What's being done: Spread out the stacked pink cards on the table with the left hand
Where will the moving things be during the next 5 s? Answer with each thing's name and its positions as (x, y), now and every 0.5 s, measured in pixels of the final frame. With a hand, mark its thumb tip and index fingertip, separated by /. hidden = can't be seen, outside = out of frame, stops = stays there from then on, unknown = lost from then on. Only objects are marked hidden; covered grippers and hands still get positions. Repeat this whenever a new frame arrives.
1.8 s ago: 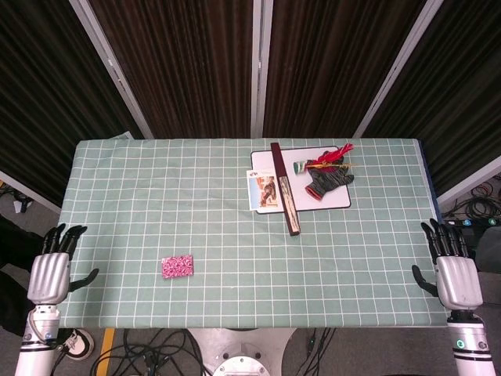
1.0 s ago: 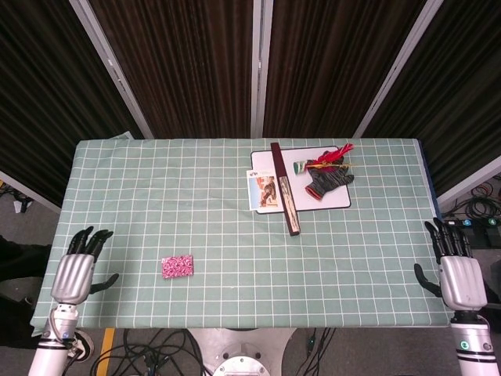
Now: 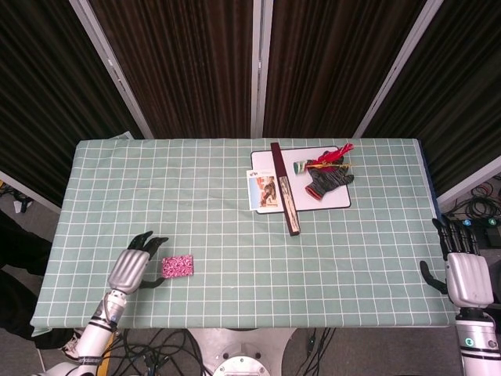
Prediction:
pink patterned cards: (177, 266) (177, 266) (177, 266) (177, 266) (177, 266) (177, 266) (176, 264) (168, 252) (153, 237) (146, 228) (146, 226)
left robot hand: (164, 278)/(168, 239) (174, 283)/(179, 243) (177, 282)/(182, 244) (178, 281)/(183, 244) (179, 280)/(184, 244) (179, 278)/(183, 244) (178, 276)/(182, 243) (172, 264)/(172, 231) (157, 248)/(155, 217) (149, 241)/(146, 211) (158, 250)/(157, 218)

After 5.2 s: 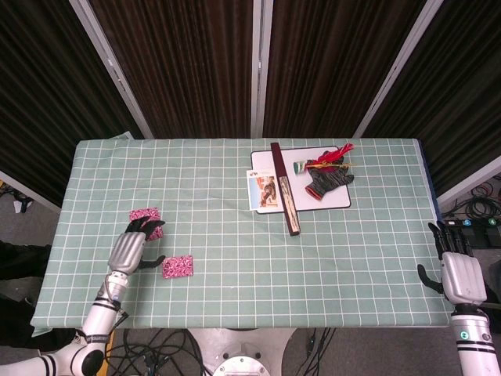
pink patterned cards: (177, 266) (177, 266) (177, 266) (177, 266) (177, 266) (177, 266) (177, 266) (176, 264) (176, 258) (181, 242) (190, 237)
left robot hand: (164, 256)/(164, 222) (179, 277)/(184, 242) (181, 282)/(186, 248) (180, 281)/(184, 248) (181, 280)/(185, 247) (181, 278)/(185, 246) (181, 277)/(184, 245) (181, 276)/(183, 245) (181, 269)/(183, 240) (185, 253)/(188, 223) (194, 248)/(198, 218)

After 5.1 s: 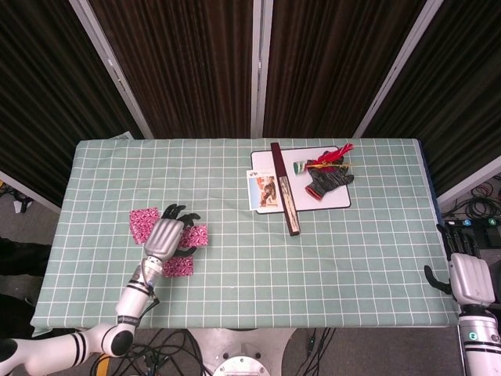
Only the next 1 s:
left robot hand: (196, 248)/(200, 218) (195, 246)/(199, 211) (180, 244)/(182, 205)

